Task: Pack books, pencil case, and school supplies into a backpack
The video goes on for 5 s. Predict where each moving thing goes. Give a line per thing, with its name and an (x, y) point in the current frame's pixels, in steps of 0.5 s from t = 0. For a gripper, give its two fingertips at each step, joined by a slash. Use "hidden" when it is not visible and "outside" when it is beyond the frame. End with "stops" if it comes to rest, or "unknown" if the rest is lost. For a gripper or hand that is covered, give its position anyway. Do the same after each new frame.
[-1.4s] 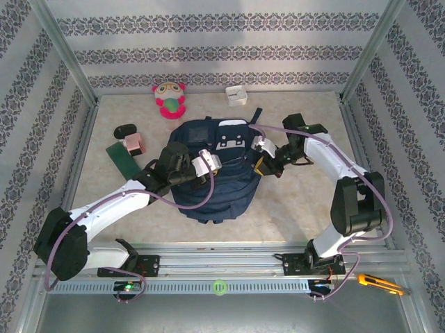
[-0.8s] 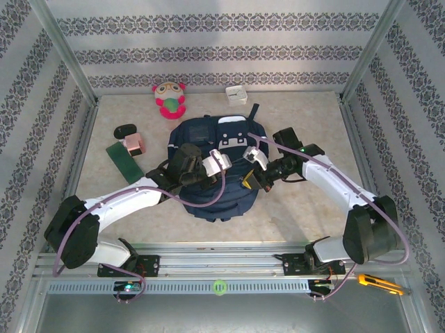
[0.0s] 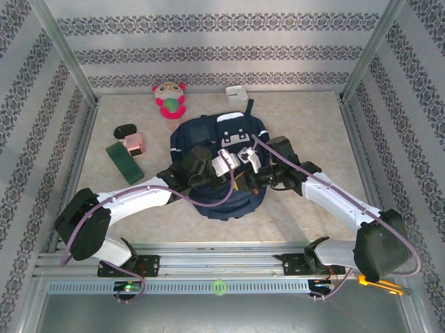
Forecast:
navy blue backpack: (220, 165) (222, 166) (224, 166) (227, 166) (235, 165) (235, 163) (233, 162) (232, 162) (233, 163) (235, 165) (236, 165)
robot's left gripper: (230, 163)/(230, 163) (231, 163)/(231, 163) (233, 165)/(233, 165) (233, 166)/(233, 167) (219, 155)/(227, 162) (210, 174)/(221, 174) (220, 191)/(232, 188) (223, 183)/(231, 180) (226, 181)/(226, 181) (205, 181)/(205, 181) (197, 175)/(197, 175)
robot's right gripper: (232, 183)/(232, 183) (252, 169)/(259, 170) (249, 157)/(255, 165) (251, 162)/(251, 163) (250, 167)/(250, 167) (240, 164)/(241, 164) (238, 162)/(239, 162) (236, 161)/(236, 161) (236, 161)/(236, 161) (248, 158)/(248, 158) (261, 159)/(261, 159)

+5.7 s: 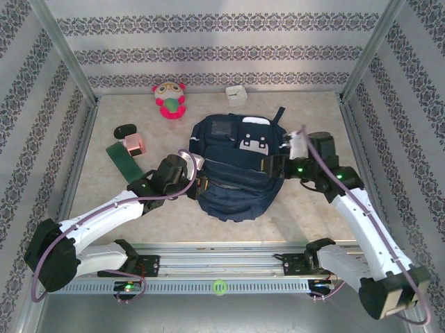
navy blue backpack: (236, 166) (239, 167) (240, 169) stops
green pencil case: (125, 163) (125, 163) (125, 163) (125, 163) (125, 163) (125, 163) (125, 163) (125, 163) (135, 166) (159, 173) (182, 180)
robot's left gripper: (203, 177)/(203, 177) (206, 180)/(206, 180) (203, 177)/(203, 177) (196, 166)/(196, 166) (191, 156)/(198, 155) (136, 156)/(157, 142) (119, 176)/(138, 161) (118, 177)/(135, 165) (117, 176)/(129, 166) (128, 160)/(141, 154) (167, 183)/(179, 188)
robot's right gripper: (263, 162)/(275, 162) (220, 189)/(225, 172) (226, 178)/(226, 178) (235, 185)/(235, 185) (240, 178)/(240, 178) (238, 175)/(238, 175) (230, 169)/(230, 169) (230, 169)/(230, 169) (230, 168)/(230, 168) (233, 153)/(233, 153) (232, 148)/(232, 148)

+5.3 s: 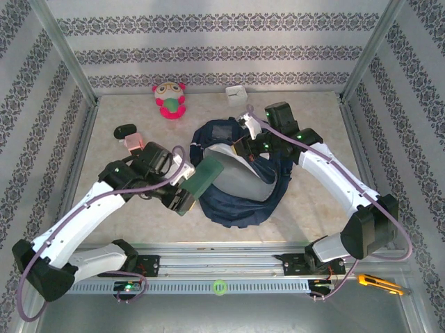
green pencil case: (197, 185) (195, 192) (213, 179) (216, 180) (219, 180) (221, 183) (222, 185) (226, 180) (229, 178) (228, 178) (230, 174)
robot's left gripper: (178, 190)/(191, 197) (181, 199)/(197, 199) (200, 187)/(216, 186) (204, 186)/(220, 185) (205, 189)/(220, 188) (203, 180)/(225, 179) (188, 189)/(203, 196) (205, 184)/(215, 191) (219, 171)/(230, 179) (209, 175)/(217, 195) (216, 174)/(223, 192)
robot's right gripper: (233, 146)/(233, 146) (232, 145)/(232, 145) (229, 148)/(230, 147) (238, 183)/(247, 168) (242, 163)/(242, 163) (241, 154)/(241, 154) (241, 154)/(241, 154) (240, 154)/(240, 154) stops

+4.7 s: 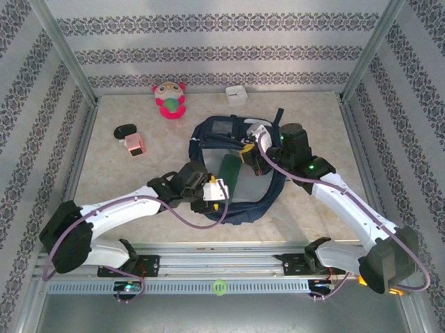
green pencil case: (227, 178) (234, 168) (239, 160) (242, 156) (244, 154) hidden (248, 151) (248, 151) (248, 151) (248, 151) hidden
robot's left gripper: (211, 180)/(217, 199) (221, 166)/(229, 181) (232, 153)/(243, 166) (221, 160)/(230, 163) (237, 171)/(243, 170) (252, 166)/(258, 165) (213, 165)/(227, 163) (129, 167)/(151, 151) (122, 157)/(144, 145) (123, 147)/(143, 137) (124, 144)/(140, 137)
robot's right gripper: (239, 151)/(239, 151) (238, 149)/(238, 149) (237, 145)/(237, 145) (239, 144)/(239, 144) (239, 145)/(239, 145) (240, 143)/(240, 143) (245, 142)/(245, 142) (244, 143)/(244, 143) stops

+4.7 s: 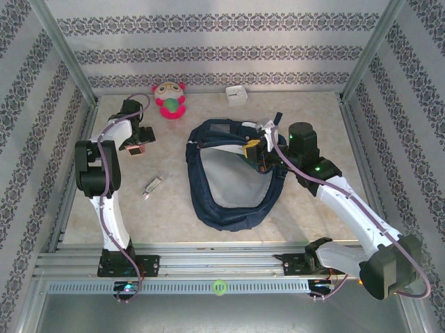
pink pencil sharpener: (135, 144) (135, 143) (164, 160) (193, 178) (227, 180) (241, 171) (241, 172) hidden hidden hidden hidden
robot's left gripper: (123, 145)/(143, 136) (124, 143)/(138, 137) (120, 137)/(136, 129) (170, 170)/(186, 165) (216, 176)/(233, 175) (219, 166)/(243, 167) (153, 150)/(176, 140) (150, 160)/(173, 150) (165, 163)/(184, 153) (191, 183)/(204, 178) (203, 191)/(211, 188)
robot's right gripper: (244, 146)/(244, 146) (242, 147)/(242, 147) (242, 141)/(242, 141) (243, 135)/(243, 135) (242, 133)/(242, 133) (242, 133)/(242, 133) (244, 142)/(244, 142) (231, 191)/(232, 188) (238, 203)/(241, 186) (258, 182)/(271, 185) (255, 176)/(260, 178)

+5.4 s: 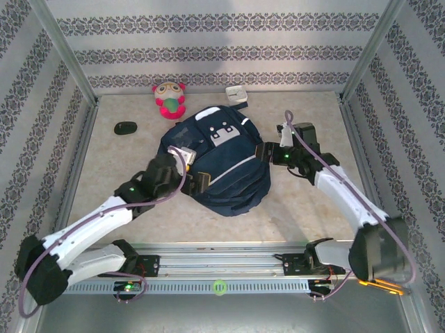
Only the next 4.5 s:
robot's left gripper: (186, 166)/(205, 169) (185, 164)/(197, 184) (172, 151)/(189, 166) (168, 174)/(186, 171) (176, 177)/(187, 173) (175, 172)/(187, 169) (177, 175)/(189, 172) (184, 180)/(192, 179) (188, 180)/(189, 179) (193, 181)/(193, 181)
robot's right gripper: (257, 150)/(269, 151) (249, 170)/(261, 171) (252, 168)/(263, 173) (238, 172)/(249, 180) (249, 174)/(259, 184) (248, 175)/(259, 185) (248, 175)/(258, 185) (248, 175)/(258, 185) (251, 173)/(261, 183) (249, 173)/(255, 181)

